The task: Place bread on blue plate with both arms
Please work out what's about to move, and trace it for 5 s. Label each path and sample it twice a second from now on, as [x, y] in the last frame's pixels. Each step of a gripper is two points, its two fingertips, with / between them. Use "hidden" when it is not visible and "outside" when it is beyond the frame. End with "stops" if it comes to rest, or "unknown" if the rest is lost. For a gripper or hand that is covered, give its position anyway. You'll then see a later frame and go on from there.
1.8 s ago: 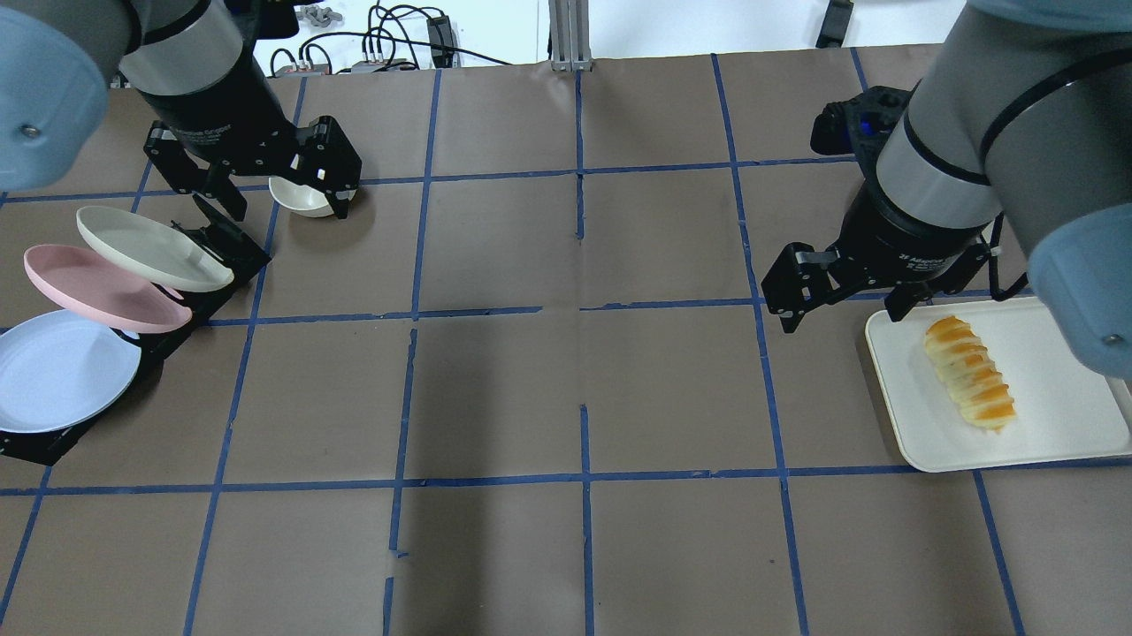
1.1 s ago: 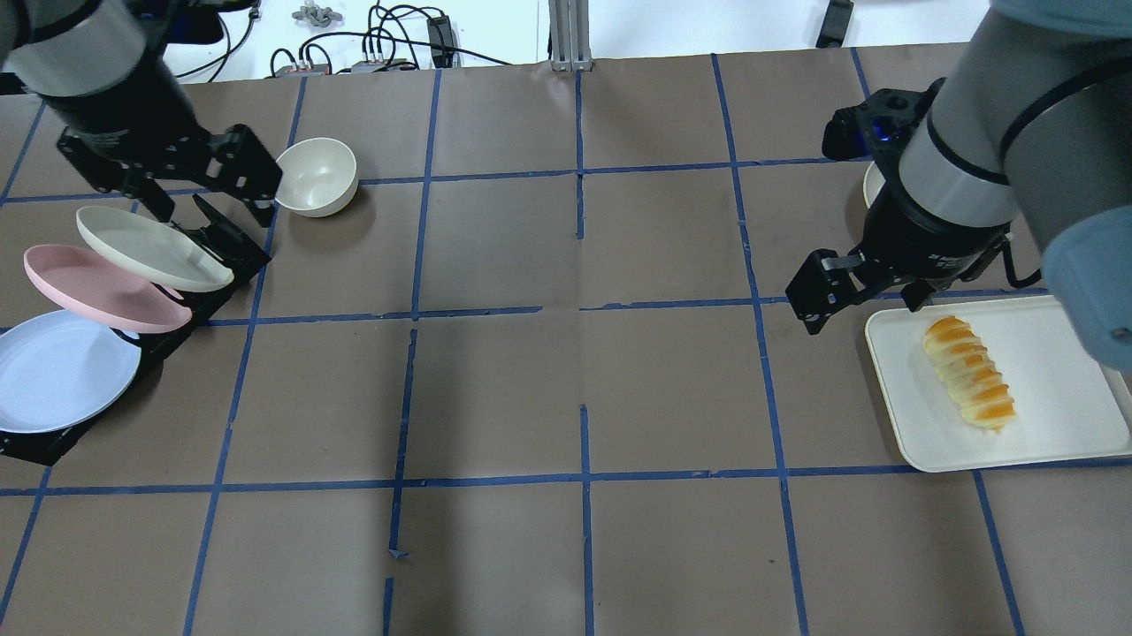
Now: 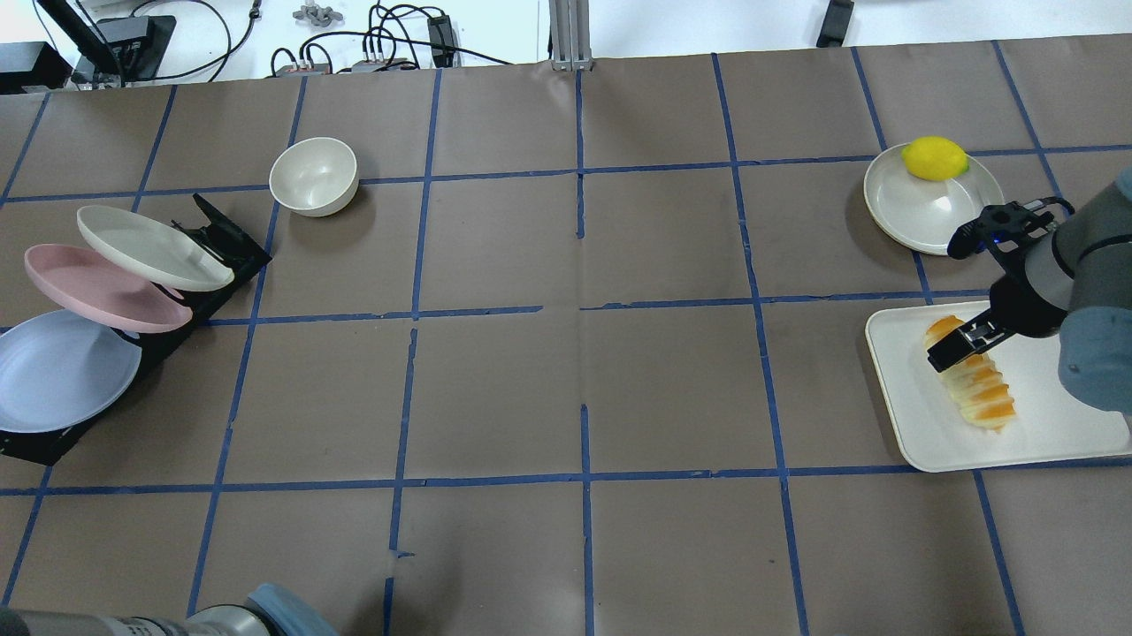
golden bread roll: [969, 371] [969, 371] [969, 371] [976, 372] [970, 348] [958, 315] [933, 313] [876, 320] [851, 349] [854, 367] [859, 366]
blue plate: [58, 371] [58, 371] [58, 371] [58, 371] [59, 373] [60, 374] [54, 367] [30, 371] [7, 367] [29, 337] [139, 294]
robot's left gripper: outside outside outside outside [3, 343]/[23, 349] [4, 338]/[10, 340] outside outside outside outside [58, 228]/[59, 228]
robot's right gripper: [936, 362]/[995, 333] [944, 364]/[999, 335] [940, 365]/[990, 337] [961, 360]/[975, 353] [978, 335]/[984, 332] [950, 292]/[957, 290] [932, 277]/[941, 276] [848, 279]/[856, 276] [832, 308]/[840, 305] [837, 326]/[845, 323] [841, 324]/[849, 322]

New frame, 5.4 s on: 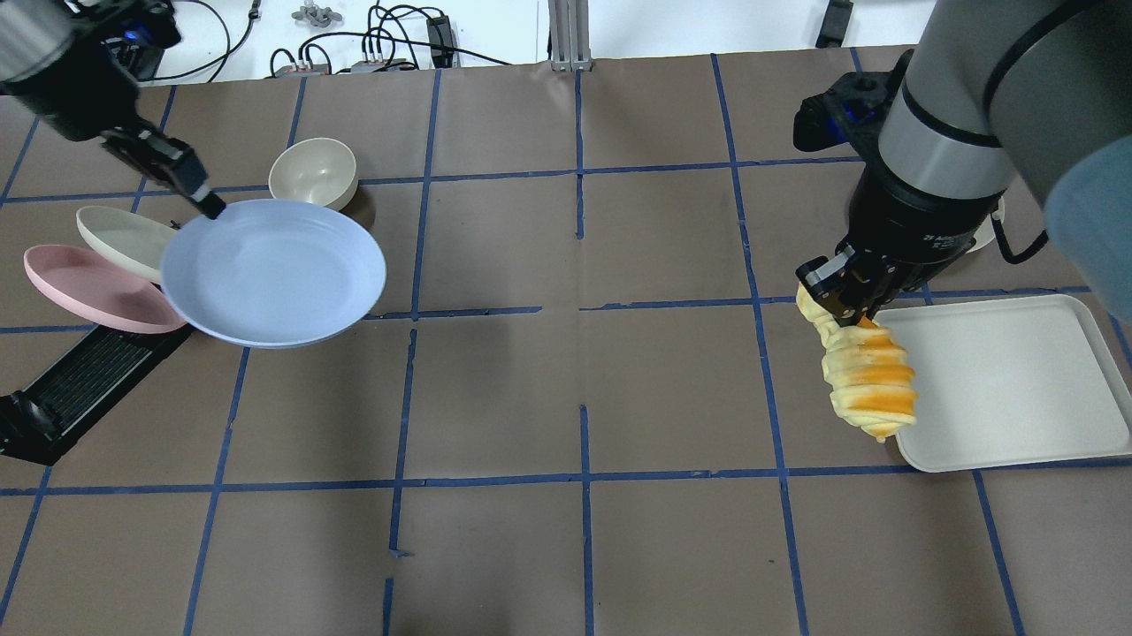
golden bread roll: [861, 366] [858, 364] [855, 362] [853, 360] [810, 343] [762, 325] [653, 295] [607, 291] [580, 295] stops
blue plate: [272, 272] [374, 275] [475, 278] [576, 281] [574, 291] [570, 300] stops
robot's left gripper: [215, 213]/[217, 213] [400, 202]/[402, 203] [497, 212]/[498, 212] [522, 233]/[524, 234] [454, 194]/[491, 202] [326, 174]/[391, 189] [251, 175]/[333, 190] [268, 186]/[352, 193] [271, 190]/[354, 197] [271, 190]/[355, 197] [257, 187]/[346, 191]
robot's right gripper: [843, 323]/[851, 321] [845, 323]/[853, 320] [843, 322]/[851, 320] [836, 319]/[845, 316] [835, 317]/[843, 315] [754, 285]/[762, 283] [648, 252]/[654, 250] [592, 266]/[598, 265] [579, 267]/[591, 266] [564, 261]/[615, 255] [647, 241]/[712, 228]

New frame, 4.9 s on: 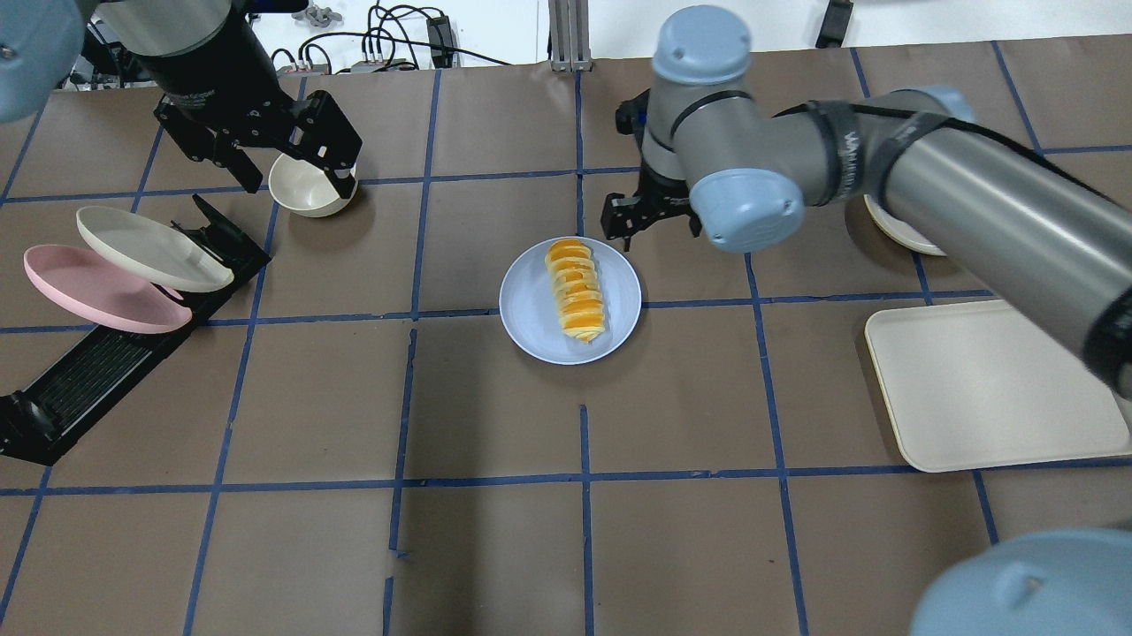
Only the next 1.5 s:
robot's left gripper: [260, 187]/[347, 192] [241, 185]/[334, 183] [230, 185]/[325, 185] [229, 187]/[324, 186]
robot's right gripper: [629, 244]/[693, 232] [780, 263]/[853, 246] [840, 275]/[924, 253] [856, 277]/[944, 254]

